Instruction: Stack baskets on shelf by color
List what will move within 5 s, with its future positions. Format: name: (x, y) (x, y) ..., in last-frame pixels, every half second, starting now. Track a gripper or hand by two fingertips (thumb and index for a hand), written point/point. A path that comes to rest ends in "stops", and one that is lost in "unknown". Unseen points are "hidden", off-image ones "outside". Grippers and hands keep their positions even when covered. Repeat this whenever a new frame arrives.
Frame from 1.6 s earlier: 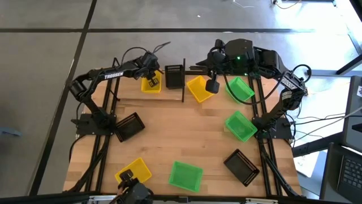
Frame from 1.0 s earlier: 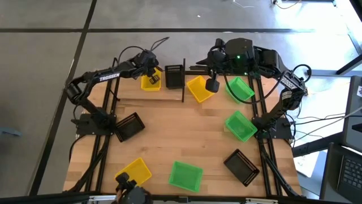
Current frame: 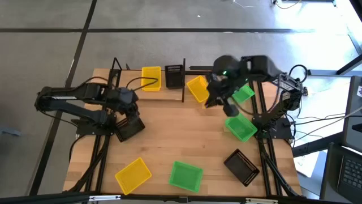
green plastic basket: (186, 176) (186, 176) (186, 176) (186, 176) (186, 176) (186, 176) (186, 176) (181, 156) (174, 131) (167, 107) (164, 95)
robot's left gripper: (139, 112)/(140, 114) (135, 114)/(136, 116) (134, 116)/(134, 119) (133, 117)/(134, 120) (133, 117)/(133, 120) (133, 117)/(133, 120) (133, 117)/(133, 120) (133, 117)/(133, 120) (135, 113)/(135, 116) (144, 98)/(145, 101) (151, 90)/(153, 93)
robot's right gripper: (206, 109)/(205, 107) (208, 145)/(208, 143) (199, 164)/(199, 162) (194, 168)/(194, 165) (195, 169)/(195, 167) (192, 167)/(193, 164) (193, 169)/(194, 165) (191, 163)/(191, 163) (188, 132)/(188, 132) (180, 98)/(180, 98) (175, 88)/(175, 88)

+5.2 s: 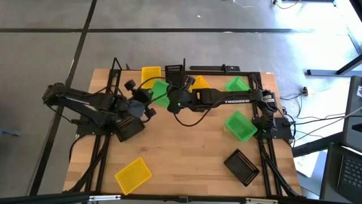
green plastic basket: (163, 94) (163, 93) (163, 95) (158, 96) (148, 93) (137, 90) (135, 87) (131, 87) stops
robot's left gripper: (153, 88)/(154, 91) (153, 85)/(154, 87) (153, 85)/(153, 85) (153, 87)/(153, 87) (139, 80)/(139, 80) (128, 79)/(128, 79) (126, 78)/(126, 78) (127, 77)/(127, 77) (128, 75)/(128, 75) stops
robot's right gripper: (174, 87)/(174, 87) (173, 87)/(173, 87) (170, 92)/(170, 91) (166, 94)/(168, 89) (164, 87)/(167, 82) stops

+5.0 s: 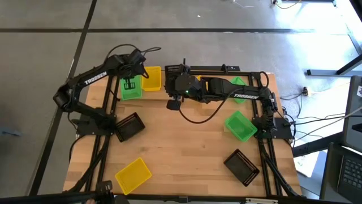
robot's left gripper: (130, 73)/(130, 73) (131, 71)/(131, 73) (139, 73)/(139, 75) (152, 81)/(152, 83) (156, 89)/(156, 91) (154, 79)/(154, 81) (153, 86)/(154, 88) (152, 95)/(152, 98) stops
robot's right gripper: (165, 85)/(167, 79) (165, 85)/(167, 79) (165, 85)/(167, 79) (166, 82)/(168, 77) (166, 82)/(168, 77) (174, 80)/(176, 75) (209, 117)/(207, 111) (231, 150)/(227, 145) (232, 155)/(229, 151) (233, 158)/(231, 154) (229, 158)/(229, 156)

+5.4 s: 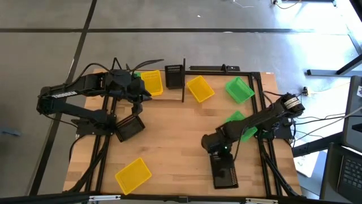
black plastic basket: (224, 171) (200, 141) (183, 90) (176, 65) (172, 65) (169, 58) (167, 52) (166, 52) (164, 52) (163, 56) (162, 60)
hand on the right: outside outside outside (200, 198)/(200, 191) (191, 188)/(190, 180) (189, 188)/(190, 179) (188, 188)/(189, 179) (187, 189)/(189, 180) (185, 191)/(188, 182) (186, 195)/(188, 187) (187, 199)/(190, 192)
robot's left gripper: (152, 96)/(152, 98) (152, 96)/(152, 98) (151, 91)/(152, 94) (149, 82)/(150, 85) (148, 77)/(149, 79) (157, 54)/(159, 57) (161, 51)/(163, 53) (158, 46)/(160, 49) (157, 47)/(158, 48) (157, 48)/(157, 48) (156, 53)/(156, 53)
robot's right gripper: (221, 158)/(221, 158) (202, 127)/(202, 127) (187, 73)/(187, 73) (178, 52)/(178, 52) (172, 52)/(172, 52) (174, 39)/(174, 39) (172, 40)/(172, 40) (172, 40)/(172, 40) (171, 42)/(171, 42) (170, 44)/(170, 42) (170, 47)/(171, 42)

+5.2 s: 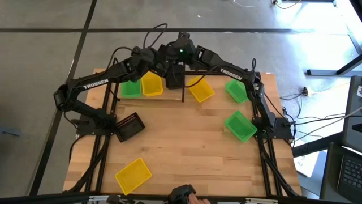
black plastic basket: (162, 61) (166, 64) (170, 68) (173, 71) (173, 72) (173, 76) stops
robot's left gripper: (156, 55)/(156, 55) (153, 58)/(153, 58) (157, 64)/(157, 64) (166, 68)/(166, 68) (167, 71)/(167, 71) (166, 72)/(167, 73) (165, 73)/(167, 73) (163, 72)/(164, 73) (150, 98)/(152, 100) (143, 111)/(144, 113) (138, 106)/(139, 109)
robot's right gripper: (171, 49)/(172, 44) (174, 56)/(175, 51) (183, 58)/(185, 53) (187, 57)/(188, 52) (187, 58)/(189, 53) (188, 57)/(189, 52) (188, 57)/(189, 52) (198, 62)/(199, 56) (206, 92)/(205, 88) (214, 114)/(215, 111) (227, 125)/(230, 122)

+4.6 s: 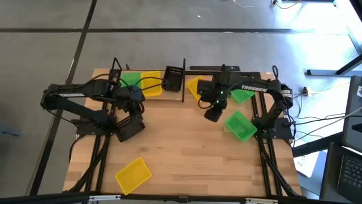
green plastic basket: (241, 126) (241, 126) (241, 126) (239, 127) (222, 117) (197, 115) (188, 122) (183, 126) (181, 126) stops
robot's left gripper: (142, 110)/(143, 112) (138, 106)/(139, 108) (139, 106)/(140, 108) (141, 105)/(142, 107) (142, 105)/(143, 107) (142, 105)/(143, 107) (142, 105)/(142, 107) (142, 105)/(142, 107) (141, 105)/(143, 107) (146, 109)/(147, 110) (161, 117)/(163, 118)
robot's right gripper: (216, 118)/(218, 114) (230, 126)/(233, 123) (229, 129)/(232, 126) (228, 131)/(230, 128) (214, 125)/(214, 125) (200, 126)/(200, 126) (191, 133)/(191, 133) (190, 136)/(189, 135) (190, 131)/(188, 129) (190, 128)/(190, 125) (199, 110)/(199, 107)

